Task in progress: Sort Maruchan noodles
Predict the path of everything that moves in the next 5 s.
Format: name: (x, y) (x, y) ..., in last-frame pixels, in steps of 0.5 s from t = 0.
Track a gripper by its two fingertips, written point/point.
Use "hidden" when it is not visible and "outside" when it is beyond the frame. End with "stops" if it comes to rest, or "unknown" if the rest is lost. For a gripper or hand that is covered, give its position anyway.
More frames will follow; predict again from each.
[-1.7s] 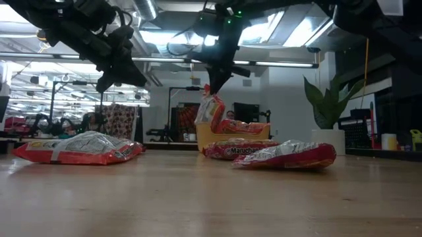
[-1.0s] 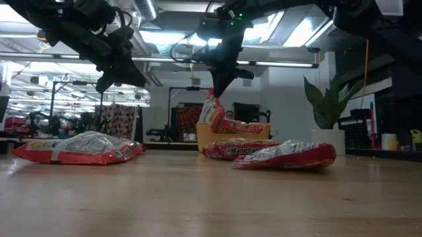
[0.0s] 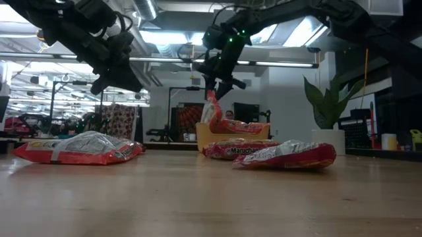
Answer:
orange ramen packet: (210, 118) (210, 119) (209, 120) (209, 121) (207, 118) (208, 117) (208, 121) (205, 123) (202, 125) (194, 124) (194, 124)
orange ramen packet: (240, 129) (240, 129) (240, 129) (240, 129) (240, 129) (239, 128) (239, 128) (239, 128) (237, 129) (229, 131) (229, 130)
yellow plastic basket: (233, 138) (233, 138) (233, 138) (233, 138) (231, 138) (230, 138) (230, 138) (230, 138) (228, 138) (222, 139) (222, 139)
robot's left gripper: (141, 89)/(142, 87) (140, 90)/(142, 88) (141, 89)/(143, 84) (140, 90)/(143, 84) (140, 90)/(143, 84) (140, 90)/(143, 84) (140, 91)/(143, 86) (139, 91)/(143, 86) (136, 95)/(140, 89) (137, 94)/(140, 89) (98, 97)/(97, 92)
robot's right gripper: (207, 99)/(214, 101) (212, 79)/(218, 84) (208, 86)/(223, 90) (201, 112)/(217, 115) (213, 113)/(215, 113) (216, 104)/(216, 104) (210, 101)/(213, 104) (220, 89)/(226, 90) (232, 119)/(236, 120) (220, 123)/(223, 123) (199, 70)/(202, 73)

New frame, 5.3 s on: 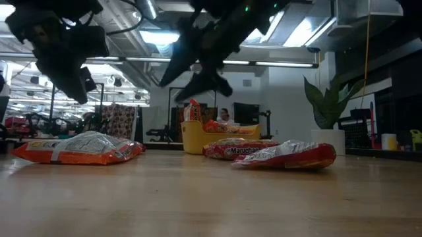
orange ramen packet with tape: (78, 149) (78, 146) (72, 143) (71, 143) (71, 143) (68, 142) (54, 142) (64, 137) (112, 119) (192, 89) (222, 106)
robot's left gripper: (85, 100)/(84, 100) (62, 150)/(62, 150) (50, 163)/(50, 163) (52, 163)/(52, 163) (53, 162)/(53, 162) (51, 159)/(51, 159) (54, 151)/(54, 151) (66, 123)/(66, 123) (109, 63)/(109, 62) (122, 5)/(122, 5) (123, 9)/(123, 9)
robot's right gripper: (163, 85)/(175, 98) (129, 114)/(151, 135) (121, 112)/(143, 134) (114, 123)/(121, 115) (102, 158)/(105, 137) (98, 147)/(104, 125) (66, 151)/(74, 127) (80, 147)/(82, 140) (111, 122)/(112, 120) (187, 63)/(188, 63) (220, 103)/(221, 102)

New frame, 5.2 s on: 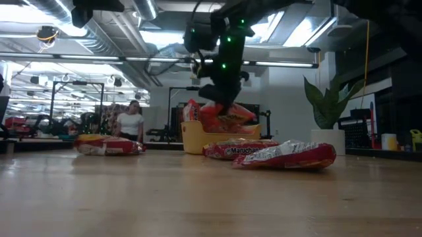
red ramen packet with tape: (109, 145) (109, 145) (109, 145) (109, 145) (109, 145) (109, 145) (109, 145) (109, 145) (109, 145) (115, 146) (121, 146)
robot's left gripper: (123, 9)/(123, 9) (124, 11)/(124, 11) (124, 12)/(124, 12) (121, 16)/(121, 16) (122, 16)/(122, 16) (123, 18)/(123, 18) (130, 33)/(130, 33) (117, 93)/(117, 93) (109, 132)/(109, 132) (102, 145)/(102, 145) (106, 146)/(106, 146)
robot's right gripper: (223, 113)/(224, 112) (222, 110)/(230, 103) (219, 115)/(225, 112) (224, 106)/(228, 106) (204, 69)/(212, 74) (220, 108)/(229, 111) (219, 117)/(227, 119) (206, 57)/(211, 63) (175, 78)/(178, 79) (158, 93)/(161, 90) (169, 97)/(174, 98)

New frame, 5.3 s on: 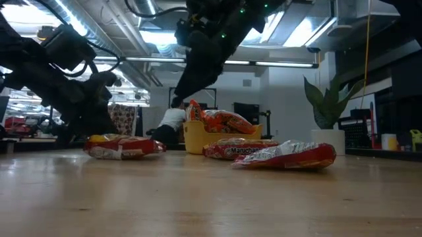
red ramen packet with tape: (124, 147) (136, 149) (135, 149) (135, 149) (138, 149) (140, 149) (139, 149) (138, 149) (132, 149) (126, 148) (117, 138)
robot's left gripper: (117, 144)/(117, 144) (147, 118)/(147, 118) (115, 156)/(115, 156) (132, 118)/(132, 118) (128, 138)/(128, 138) (122, 154)/(122, 154) (119, 155)/(119, 155) (118, 156)/(118, 156) (118, 156)/(118, 156) (121, 149)/(121, 149) (136, 126)/(136, 126)
robot's right gripper: (176, 96)/(180, 99) (184, 71)/(188, 78) (194, 96)/(198, 103) (187, 96)/(191, 101) (187, 96)/(191, 101) (188, 113)/(197, 121) (167, 118)/(184, 131) (167, 131)/(191, 149) (140, 134)/(172, 162) (130, 139)/(155, 164) (134, 143)/(144, 154)

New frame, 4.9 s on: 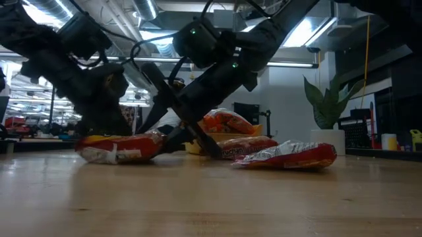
red ramen packet with tape: (121, 148) (102, 98) (64, 49) (17, 18) (0, 13) hidden hidden hidden hidden hidden hidden
robot's left gripper: (132, 135)/(132, 135) (147, 72)/(147, 72) (129, 8)/(129, 8) (120, 0)/(120, 0) (118, 1)/(118, 1) outside outside outside outside (112, 4)/(112, 4) (143, 15)/(143, 15)
robot's right gripper: (134, 145)/(144, 156) (117, 98)/(126, 111) (88, 32)/(99, 43) outside/(27, 4) outside outside outside outside outside outside (223, 29)/(232, 29)

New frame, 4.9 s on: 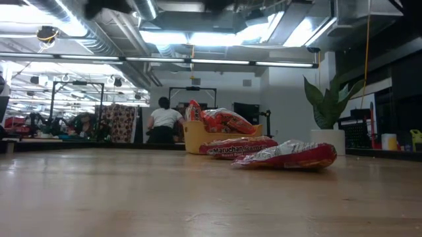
red Maruchan roast beef packet: (239, 148) (239, 148) (239, 148) (239, 146) (238, 144) (237, 142) (233, 141) (212, 121) (145, 52) hidden hidden
robot's left gripper: (129, 12)/(129, 12) (190, 48)/(190, 48) (213, 97)/(213, 97) (214, 139)/(214, 139) (205, 154)/(205, 154) (204, 155)/(204, 155) (204, 153)/(204, 153) (190, 94)/(190, 94) (160, 9)/(160, 9) outside outside
robot's right gripper: (195, 15)/(206, 18) (274, 80)/(286, 80) (265, 135)/(281, 144) (257, 128)/(271, 139) (249, 120)/(262, 133) (231, 129)/(242, 145) (231, 134)/(238, 145) (222, 123)/(225, 128) (166, 54)/(170, 61) outside outside

